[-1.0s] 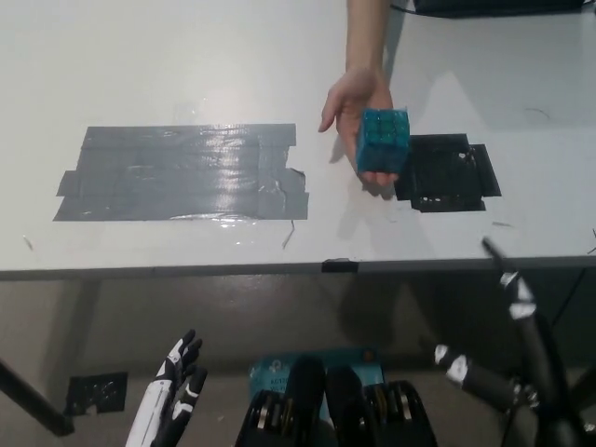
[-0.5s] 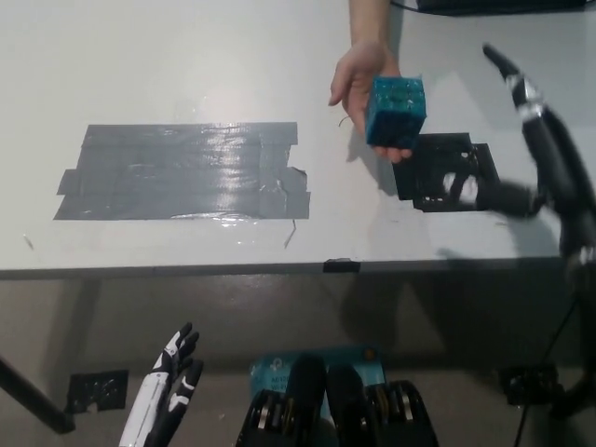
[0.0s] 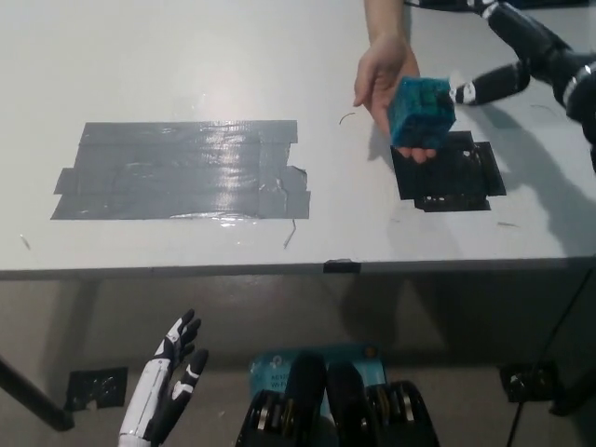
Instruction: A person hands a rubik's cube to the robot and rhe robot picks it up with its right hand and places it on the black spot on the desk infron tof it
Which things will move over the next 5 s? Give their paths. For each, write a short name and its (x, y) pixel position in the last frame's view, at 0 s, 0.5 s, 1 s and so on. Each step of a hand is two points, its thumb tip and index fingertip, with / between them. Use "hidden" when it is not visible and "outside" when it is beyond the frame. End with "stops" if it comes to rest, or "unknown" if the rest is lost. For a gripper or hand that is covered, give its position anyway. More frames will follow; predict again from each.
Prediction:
teal Rubik's cube: (422, 113) (426, 102) (421, 93) (450, 111) (463, 110) (474, 93) (461, 112) (470, 107) (491, 85) (456, 218) (456, 218)
left robot hand: (204, 350)/(192, 310) (213, 343)/(194, 303) (216, 342)/(194, 301) (214, 337)/(194, 297) (213, 333)/(195, 293) (214, 330)/(195, 291) (217, 327)/(197, 287) (219, 324)/(197, 283) (219, 324)/(198, 283) (221, 318)/(199, 277) (221, 317)/(199, 277)
right robot hand: (438, 99)/(421, 2) (410, 102)/(402, 20) (410, 115)/(396, 46) (441, 146)/(435, 84) (451, 142)/(453, 79) (459, 126)/(463, 57) (447, 147)/(447, 79) (459, 141)/(453, 72) (482, 93)/(478, 12) (449, 123)/(442, 23) (457, 127)/(465, 16)
human hand: (357, 104)/(403, 154) (361, 95)/(409, 142) (360, 83)/(404, 137) (401, 98)/(438, 162) (416, 99)/(440, 166) outside outside outside outside outside outside

